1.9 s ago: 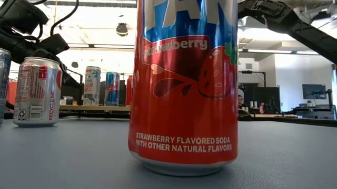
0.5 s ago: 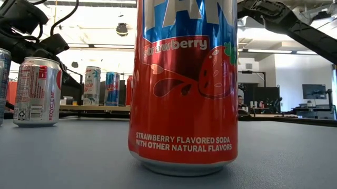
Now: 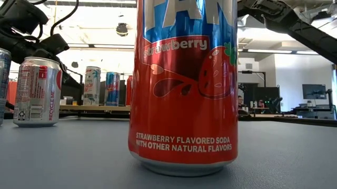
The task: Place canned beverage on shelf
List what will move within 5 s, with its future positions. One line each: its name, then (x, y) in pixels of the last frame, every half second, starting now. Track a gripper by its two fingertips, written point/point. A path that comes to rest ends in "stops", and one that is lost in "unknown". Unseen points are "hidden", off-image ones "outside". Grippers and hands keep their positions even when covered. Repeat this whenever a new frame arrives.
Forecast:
robot's left gripper: (80, 85)/(80, 85) (80, 85)/(80, 85) (80, 85)/(80, 85) (80, 85)/(80, 85) (80, 85)/(80, 85) (80, 85)/(80, 85) (80, 85)/(80, 85) (80, 85)/(80, 85) (80, 85)/(80, 85) (80, 85)/(80, 85) (90, 66)/(90, 66)
robot's right gripper: (159, 82)/(161, 83) (155, 59)/(156, 61) (156, 67)/(156, 67) (158, 74)/(158, 74) (160, 74)/(160, 74) (159, 69)/(159, 69) (162, 36)/(162, 36) (185, 15)/(185, 15) outside (186, 22)/(186, 22) (188, 37)/(188, 37)

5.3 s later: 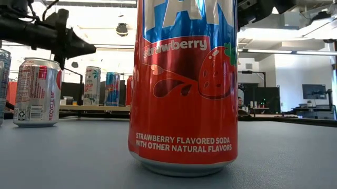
robot's left gripper: (95, 49)/(95, 48) outside outside outside outside outside outside outside outside outside outside
robot's right gripper: (186, 40)/(186, 40) (188, 40)/(188, 40) (188, 41)/(188, 41) (190, 40)/(190, 40) (189, 33)/(189, 33) outside outside outside stops

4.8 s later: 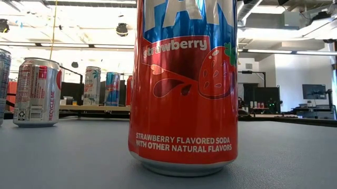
white Celsius Peach Vibe can: hidden hidden hidden hidden (98, 26) (95, 47) (83, 57) (80, 67) (78, 79) (78, 81) (77, 81)
robot's left gripper: outside outside outside outside outside (100, 37)/(95, 31) (91, 44)/(89, 39) (84, 54)/(79, 51) (84, 66)/(77, 63) (84, 70)/(79, 66) (93, 62)/(88, 58)
robot's right gripper: outside outside outside outside outside (174, 20)/(174, 20) (179, 38)/(179, 38) (179, 39)/(179, 39) (181, 46)/(181, 46) stops

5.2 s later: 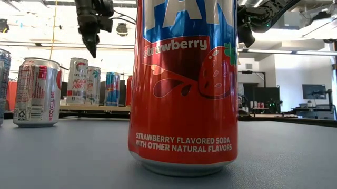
white Celsius Peach Vibe can: (77, 81) (77, 81) (77, 81) (77, 81) (77, 81) (80, 82) (83, 82) (82, 82) (85, 82) (77, 81) (77, 81)
robot's left gripper: (95, 57)/(94, 52) (80, 56)/(90, 53) (79, 56)/(88, 53) (76, 65)/(85, 62) (78, 67)/(86, 65) (83, 68)/(86, 65) (87, 68)/(83, 66) (86, 68)/(83, 66) (88, 68)/(84, 66) (83, 68)/(79, 65) (82, 68)/(79, 66)

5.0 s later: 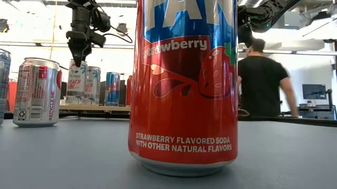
white Celsius Peach Vibe can: (77, 81) (79, 82) (80, 82) (81, 82) (81, 82) (81, 82) (81, 82) (81, 82) (82, 82) stops
robot's left gripper: (82, 68)/(79, 66) (84, 68)/(81, 66) (84, 68)/(82, 65) (85, 68)/(83, 65) (86, 68)/(82, 65) (88, 55)/(86, 51) (91, 50)/(89, 46) (77, 59)/(77, 59) (78, 62)/(78, 62) stops

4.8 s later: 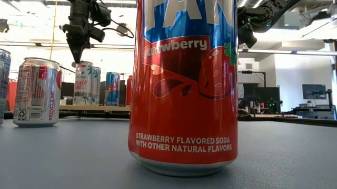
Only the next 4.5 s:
silver and blue soda can: (2, 87) (2, 87) (2, 87) (2, 87) (2, 87) (2, 87) (2, 87) (2, 87) (3, 87) (5, 79)
robot's left gripper: (78, 62)/(78, 62) (78, 64)/(78, 64) (80, 53)/(80, 53) (62, 8)/(62, 8) (20, 31)/(18, 29) (25, 39)/(5, 20) (15, 55)/outside (9, 68)/outside (6, 72)/outside (3, 65)/outside
robot's right gripper: (185, 53)/(185, 53) (185, 53)/(185, 53) (181, 40)/(181, 40) (182, 24)/(182, 24) outside outside outside outside stops

